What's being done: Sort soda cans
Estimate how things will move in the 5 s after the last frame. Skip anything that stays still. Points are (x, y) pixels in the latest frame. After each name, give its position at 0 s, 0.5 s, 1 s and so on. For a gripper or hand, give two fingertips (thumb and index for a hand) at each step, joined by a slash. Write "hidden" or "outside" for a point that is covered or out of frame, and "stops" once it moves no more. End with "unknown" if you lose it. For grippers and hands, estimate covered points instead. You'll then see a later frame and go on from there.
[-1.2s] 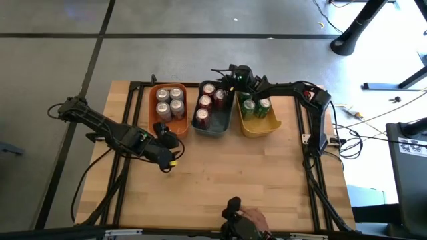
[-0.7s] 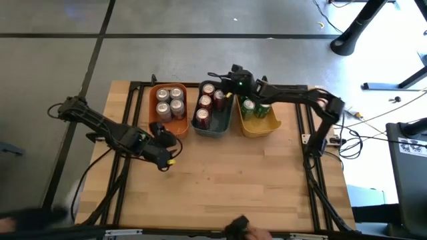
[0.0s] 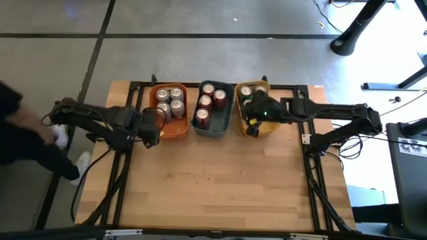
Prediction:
orange bin of silver cans: (169, 111) (169, 111) (170, 111) (175, 110) (182, 108) (185, 106) (187, 105) stops
gray bin of red cans: (213, 109) (213, 109) (214, 109) (217, 108) (220, 107) (221, 106) (223, 106) stops
bystander's right hand: (55, 137)/(52, 143) (58, 84)/(55, 90) (87, 65)/(84, 69) (107, 71)/(105, 76) (106, 72)/(104, 78) (107, 70)/(104, 75) (109, 70)/(106, 75) (111, 78)/(109, 84) stops
robot's left gripper: (143, 121)/(153, 132) (140, 112)/(145, 126) (140, 111)/(146, 123) (152, 106)/(155, 119) (164, 98)/(165, 111) (167, 94)/(167, 106) (170, 92)/(169, 104) (172, 90)/(172, 103) (165, 90)/(167, 103) (173, 103)/(176, 112) (179, 122)/(179, 122)
robot's right gripper: (240, 115)/(243, 106) (239, 130)/(241, 121) (241, 132)/(242, 124) (243, 136)/(244, 128) (243, 137)/(244, 129) (244, 135)/(245, 126) (244, 135)/(245, 126) (244, 131)/(245, 122) (245, 127)/(247, 119) (239, 131)/(240, 123) (241, 130)/(241, 130)

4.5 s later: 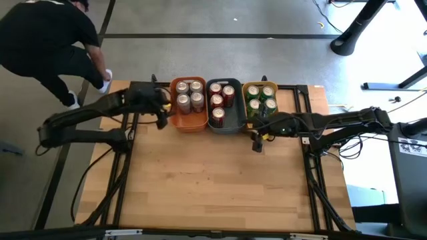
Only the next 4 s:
robot's left gripper: (173, 103)/(176, 112) (179, 122)/(179, 122) (168, 125)/(168, 125) (169, 129)/(169, 129) (169, 132)/(168, 133) stops
robot's right gripper: (239, 131)/(240, 123) (241, 130)/(241, 130) (255, 127)/(255, 126) (262, 127)/(262, 126) (268, 129)/(268, 128) (267, 133)/(267, 132) (267, 136)/(267, 135) stops

